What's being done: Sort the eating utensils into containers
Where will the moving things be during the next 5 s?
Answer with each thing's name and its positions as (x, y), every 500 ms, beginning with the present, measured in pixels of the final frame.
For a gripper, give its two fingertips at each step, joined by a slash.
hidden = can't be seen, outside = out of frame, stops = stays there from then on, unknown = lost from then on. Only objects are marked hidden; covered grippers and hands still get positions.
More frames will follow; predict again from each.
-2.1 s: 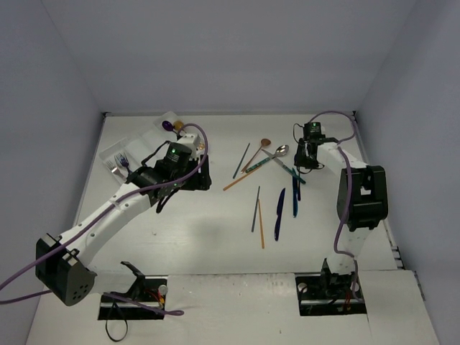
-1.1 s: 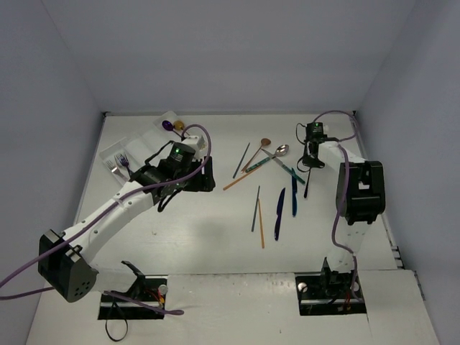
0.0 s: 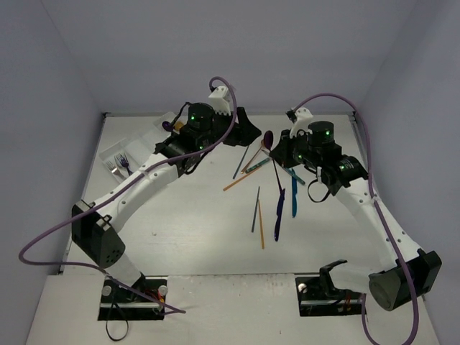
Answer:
purple spoon: (274, 164) (272, 164) (268, 168) (226, 146) (175, 122) (179, 133) hidden (180, 137) stops
orange chopstick: (241, 178) (241, 178) (241, 178) (241, 178) (241, 178) (241, 178) (241, 178) (241, 178) (244, 182) (247, 186) (247, 186)
robot's left gripper: (246, 129)/(261, 131) (262, 135)/(274, 139) (265, 143)/(267, 144) (216, 121)/(218, 121) (163, 116)/(166, 115) (159, 120)/(175, 116) (178, 152)/(198, 155) (161, 170)/(183, 172) (158, 172)/(180, 175) (162, 165)/(185, 169) (213, 130)/(230, 133)
robot's right gripper: (270, 153)/(272, 152) (268, 156)/(269, 155) (267, 157)/(270, 156) (259, 159)/(279, 154) (267, 166)/(287, 163) (272, 164)/(293, 164) (271, 151)/(283, 157) (265, 159)/(273, 164) (266, 159)/(269, 161) (272, 152)/(275, 153) (276, 144)/(279, 143)

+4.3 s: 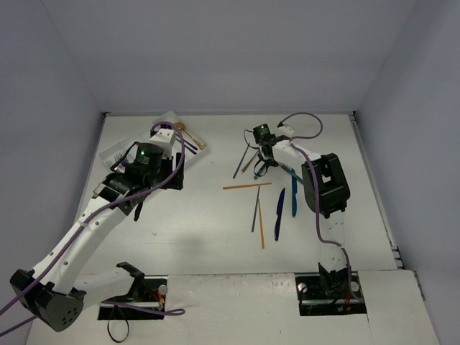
silver spoon with green handle: (270, 162) (271, 162) (272, 162) (273, 162) (272, 160) (251, 146) (200, 138) (178, 140) stops
robot's left gripper: (158, 172)/(181, 176) (189, 146)/(209, 150) (243, 122)/(258, 125) (253, 134)/(268, 137) (262, 133)/(264, 134) (240, 125)/(242, 125) (172, 115)/(174, 115) (159, 124)/(171, 119) (231, 131)/(245, 136) (239, 152)/(251, 157) (243, 150)/(255, 155)
robot's right gripper: (269, 159)/(271, 161) (276, 137)/(280, 138) (273, 154)/(276, 153) (270, 159)/(273, 158) (268, 160)/(271, 159) (257, 161)/(279, 152) (268, 160)/(293, 152) (272, 160)/(297, 154) (283, 169)/(309, 165) (284, 176)/(309, 174) (286, 183)/(311, 181)

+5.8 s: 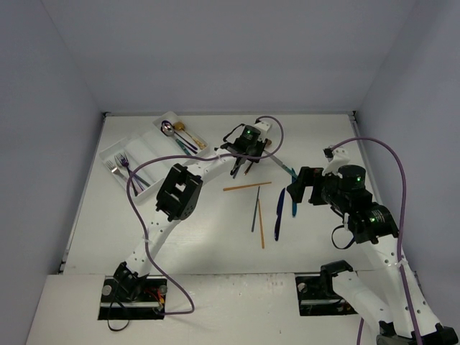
copper spoon: (258, 156) (258, 153) (238, 133) (180, 134) (179, 138) stops
teal chopstick: (256, 208) (256, 208) (256, 208) (256, 208) (256, 208) (256, 208) (256, 208) (256, 208) (256, 209) (244, 210) (196, 187)
robot's left gripper: (254, 154)/(259, 156) (257, 156)/(259, 157) (233, 118)/(235, 118) (188, 131)/(190, 130) (175, 135)/(185, 128) (213, 140)/(227, 141) (245, 201)/(255, 204) (255, 216)/(263, 218) (250, 217)/(257, 218) (237, 225)/(239, 225) (188, 182)/(190, 181)
robot's right gripper: (288, 187)/(313, 186) (288, 188)/(313, 187) (291, 184)/(316, 183) (290, 183)/(316, 182) (290, 182)/(317, 182) (290, 180)/(316, 179) (291, 179)/(318, 179) (298, 175)/(325, 178) stops

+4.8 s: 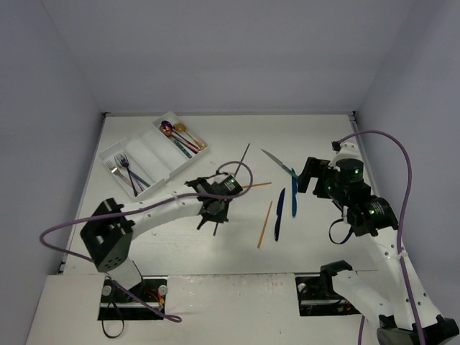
teal chopstick: (221, 211) (163, 158) (151, 155) stops
orange chopstick: (265, 224) (265, 224) (265, 224) (265, 224) (265, 224) (265, 224) (257, 222) (206, 175) (148, 149) (147, 157) (147, 157)
robot's left gripper: (215, 218)/(217, 218) (161, 159)/(163, 157) (148, 161)/(152, 158) (182, 156)/(195, 152) (249, 207)/(263, 211) (257, 229)/(268, 233) (254, 230)/(256, 231) (201, 174)/(203, 173) (153, 151)/(155, 150) (147, 158)/(153, 154) (201, 152)/(209, 155)
robot's right gripper: (298, 178)/(326, 181) (298, 178)/(326, 182) (300, 177)/(328, 180) (301, 174)/(330, 176) (302, 173)/(331, 175) (303, 173)/(332, 176) (302, 173)/(331, 176) (304, 173)/(333, 176) stops

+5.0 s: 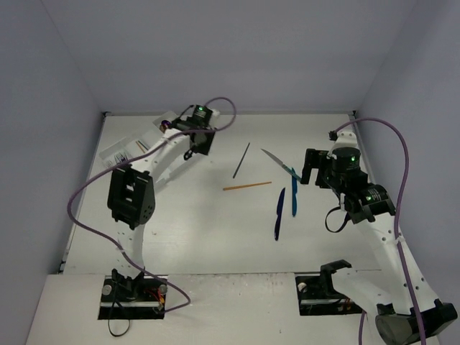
orange chopstick: (247, 186) (247, 186) (247, 186) (245, 187) (234, 191) (203, 161) (177, 160) (152, 159) (147, 159) stops
robot's left gripper: (196, 150)/(204, 153) (229, 168)/(234, 173) (243, 182)/(247, 188) (242, 185)/(246, 191) (233, 196)/(234, 198) (186, 151)/(188, 151) (149, 148)/(151, 147) (142, 154)/(147, 150) (166, 146)/(175, 141) (215, 144)/(230, 145) (228, 159)/(241, 162)
robot's right gripper: (304, 171)/(334, 172) (301, 171)/(330, 173) (300, 170)/(329, 173) (300, 170)/(328, 174) (301, 171)/(329, 175) (300, 171)/(328, 175) (298, 172)/(326, 175) (297, 172)/(325, 175) (294, 171)/(322, 174) stops

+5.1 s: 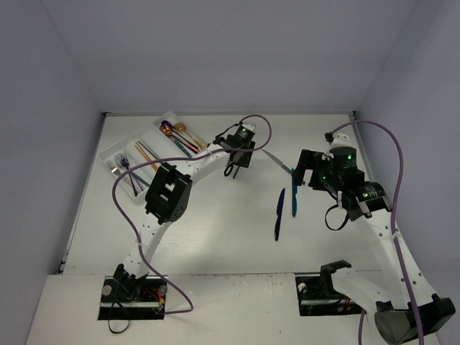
teal chopstick: (241, 161) (241, 161) (242, 161) (233, 159) (199, 153) (153, 150) (153, 151) (153, 152) hidden hidden (153, 152)
robot's left gripper: (231, 160)/(243, 163) (237, 163)/(246, 166) (236, 168)/(244, 171) (237, 173)/(239, 173) (190, 150)/(193, 150) (149, 151)/(151, 150) (148, 160)/(151, 156) (154, 152)/(167, 145) (178, 158)/(194, 157) (180, 165)/(196, 164) (187, 174)/(202, 174)
robot's right gripper: (293, 173)/(321, 177) (293, 173)/(321, 177) (294, 173)/(322, 176) (295, 174)/(322, 177) (294, 178)/(322, 181) (290, 186)/(317, 188) (287, 192)/(313, 194) (280, 207)/(300, 209) (274, 214)/(289, 216) (276, 217)/(285, 219) (276, 214)/(280, 214)

